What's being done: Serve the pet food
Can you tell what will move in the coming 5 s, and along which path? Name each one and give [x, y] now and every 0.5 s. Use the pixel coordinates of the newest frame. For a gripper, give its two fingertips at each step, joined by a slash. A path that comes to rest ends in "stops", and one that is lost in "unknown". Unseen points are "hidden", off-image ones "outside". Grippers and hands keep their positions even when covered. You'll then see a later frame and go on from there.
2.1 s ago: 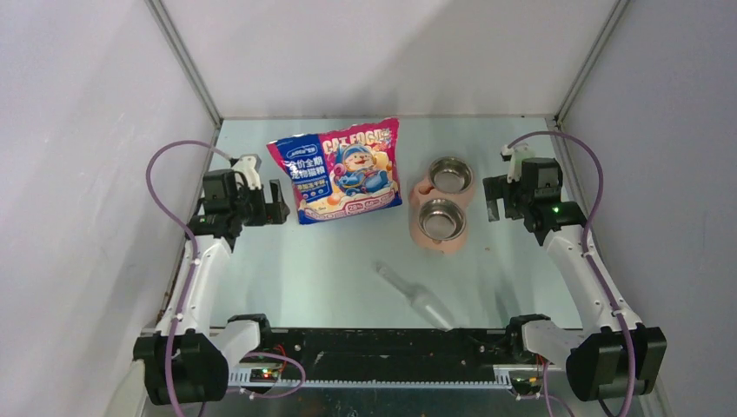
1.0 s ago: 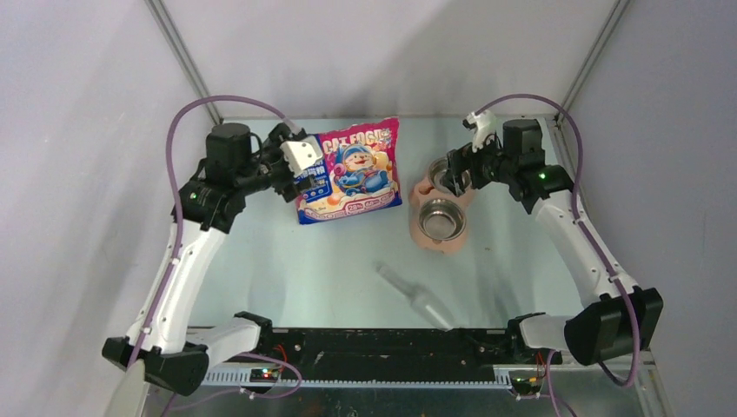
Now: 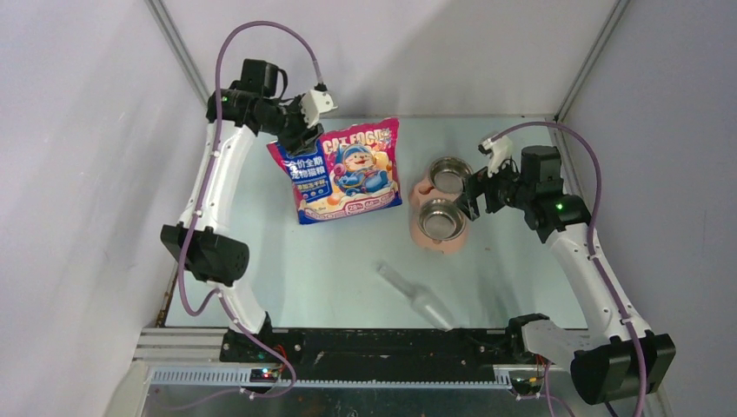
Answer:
pink and blue cat food bag: [341, 172] [342, 172] [343, 174] [346, 180] [348, 184] [348, 184] [351, 184] [362, 184] stops
robot's left gripper: [309, 135]/[315, 150] [294, 153]/[295, 156] [299, 157]/[299, 157] [315, 171]/[315, 171] [320, 168]/[328, 175] [273, 135]/[290, 134] [299, 211]/[305, 208] [333, 223]/[339, 222] [325, 203]/[337, 205] [323, 139]/[338, 145] [352, 164]/[362, 171]
robot's right gripper: [455, 202]/[480, 186] [454, 204]/[479, 189] [434, 210]/[456, 195] [399, 196]/[405, 195] [380, 165]/[384, 164] [405, 166]/[413, 165] [389, 197]/[397, 196] [387, 191]/[395, 189] [390, 177]/[408, 170] [391, 138]/[404, 131] [371, 169]/[382, 162]

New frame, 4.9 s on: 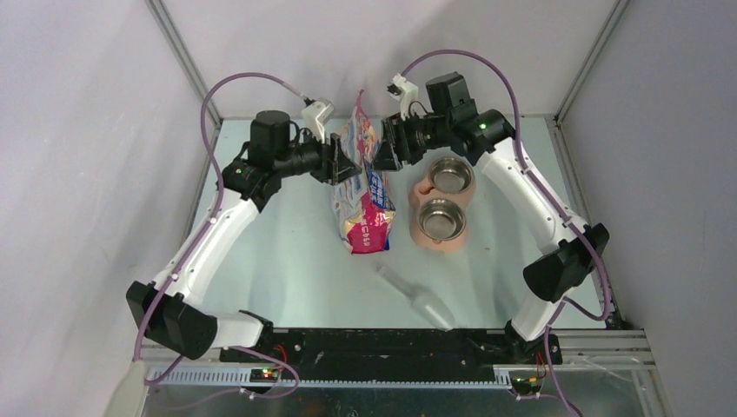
robot's left gripper: [351, 163]/[361, 169] [354, 163]/[364, 170] [353, 163]/[363, 169] [351, 162]/[361, 169] [346, 159]/[358, 165] [342, 159]/[355, 164] [333, 155]/[348, 160] [330, 154]/[345, 158] [338, 119]/[357, 117] [350, 128]/[368, 127] [341, 129]/[358, 129]
robot's right gripper: [371, 167]/[383, 160] [369, 171]/[376, 165] [367, 169]/[373, 164] [365, 164]/[370, 160] [363, 161]/[368, 157] [356, 144]/[364, 140] [361, 138]/[370, 135] [367, 144]/[375, 140] [363, 126]/[369, 124] [369, 125]/[377, 122] [369, 132]/[374, 130]

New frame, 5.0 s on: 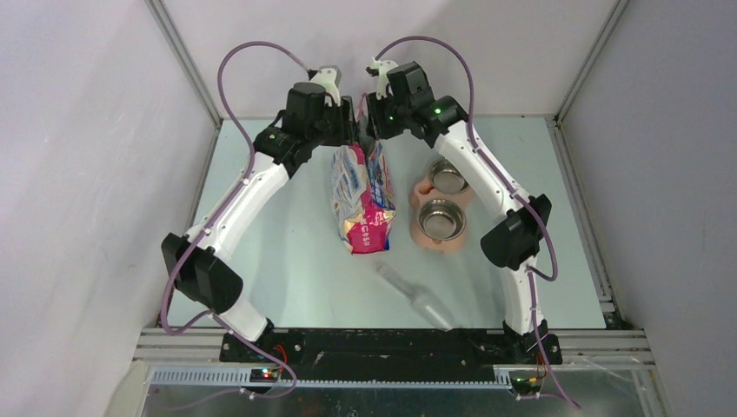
robot's left gripper: [340, 129]/[358, 130] [345, 126]/[345, 126] [329, 122]/[342, 125] [338, 143]/[358, 144] [345, 152]/[345, 152] [323, 138]/[328, 140] [336, 92]/[359, 100] [342, 114]/[348, 116] [326, 109]/[339, 114] [284, 103]/[310, 111] [265, 149]/[295, 147]
robot's right gripper: [369, 132]/[374, 130] [373, 132]/[373, 132] [387, 125]/[389, 124] [365, 146]/[379, 141] [385, 146]/[385, 146] [388, 142]/[389, 142] [360, 125]/[378, 113] [376, 119]/[376, 119] [375, 117]/[385, 112] [415, 130]/[438, 114] [417, 262]/[420, 253]

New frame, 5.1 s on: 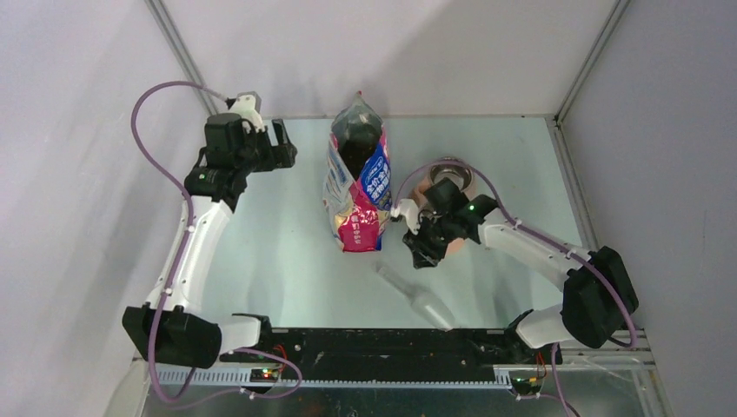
clear plastic scoop: [419, 298] [419, 298] [424, 292] [428, 278] [440, 244] [438, 187] [420, 143] [408, 138] [396, 135] [382, 136] [358, 132]
robot's left gripper: [264, 152]/[294, 149] [253, 162]/[279, 156] [244, 160]/[271, 153] [244, 160]/[270, 153] [257, 155]/[281, 152] [316, 116]/[335, 132] [374, 121]/[384, 148] [396, 121]/[400, 143] [408, 133]/[409, 137] [389, 140]/[389, 140] [349, 140]/[349, 140]
robot's right gripper: [415, 265]/[418, 258] [390, 272]/[392, 266] [388, 279]/[389, 276] [389, 276]/[389, 276] [407, 246]/[407, 246] [416, 148]/[416, 148] [398, 104]/[398, 104] [387, 112]/[387, 112] [381, 114]/[381, 114] [391, 119]/[388, 98] [406, 117]/[415, 96]

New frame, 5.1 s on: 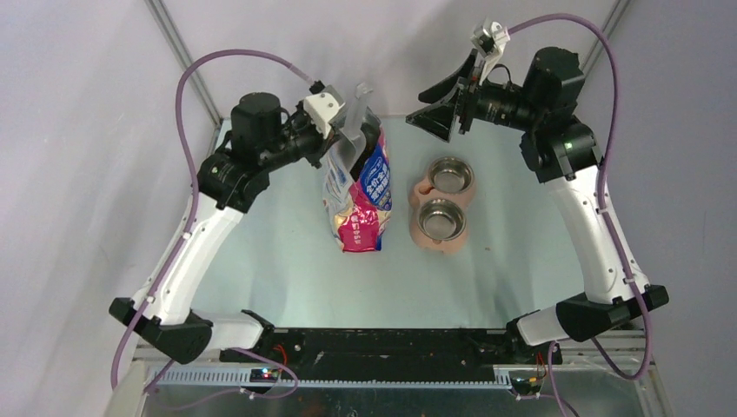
clear plastic scoop: [354, 131] [352, 128] [352, 129] [352, 127] [350, 126] [352, 125] [354, 145] [362, 156] [368, 155] [371, 151] [375, 145]
robot's left gripper: [344, 134]/[344, 134] [336, 134]/[336, 134] [336, 135]/[336, 135] [323, 124]/[343, 142] [337, 128]/[345, 136] [348, 138]/[348, 138] [339, 159]/[339, 159] [345, 165]/[345, 165] [356, 154]/[356, 154] [360, 151]/[360, 151] [361, 150]/[361, 150]
robot's right gripper: [406, 117]/[417, 97] [363, 122]/[379, 108] [353, 109]/[358, 105] [360, 99]/[363, 96] [364, 94]/[365, 92] [366, 93]/[368, 90] [404, 111]/[410, 102] [410, 158]/[414, 140] [391, 161]/[393, 144] [388, 147]/[392, 135] [389, 142]/[391, 137]

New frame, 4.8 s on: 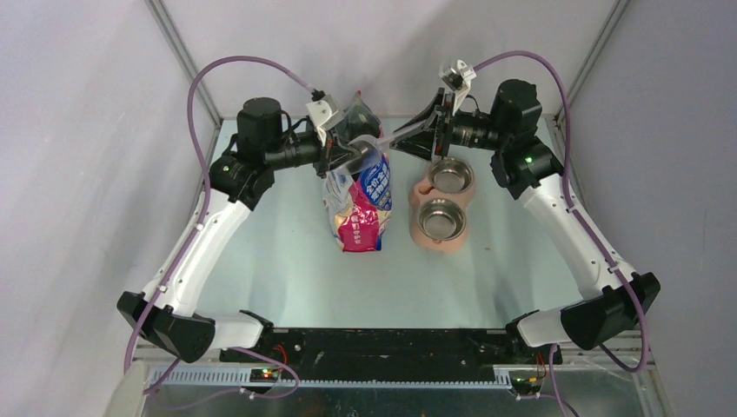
pink and blue cat food bag: [358, 176] [358, 176] [358, 176] [358, 176] [358, 176] [358, 176] [355, 171] [352, 166] stops
clear plastic scoop: [371, 150] [382, 138] [387, 118] [383, 119] [388, 115] [414, 101] [417, 104] [417, 107] [418, 111] [408, 109] [389, 102]
robot's left gripper: [360, 151]/[360, 151] [354, 142]/[362, 153] [312, 119]/[335, 122] [331, 127]/[343, 127] [340, 110]/[340, 110] [322, 107]/[342, 106] [335, 152]/[344, 152] [335, 129]/[335, 129] [326, 108]/[340, 118] [318, 128]/[318, 128] [329, 114]/[329, 114]
robot's right gripper: [389, 144]/[392, 135] [393, 141]/[395, 135] [412, 107]/[416, 102] [396, 114]/[401, 109] [400, 111]/[405, 106] [425, 97]/[430, 92] [430, 100]/[436, 96] [430, 105]/[436, 101] [428, 106]/[434, 102] [416, 105]/[421, 101] [394, 94]/[398, 89]

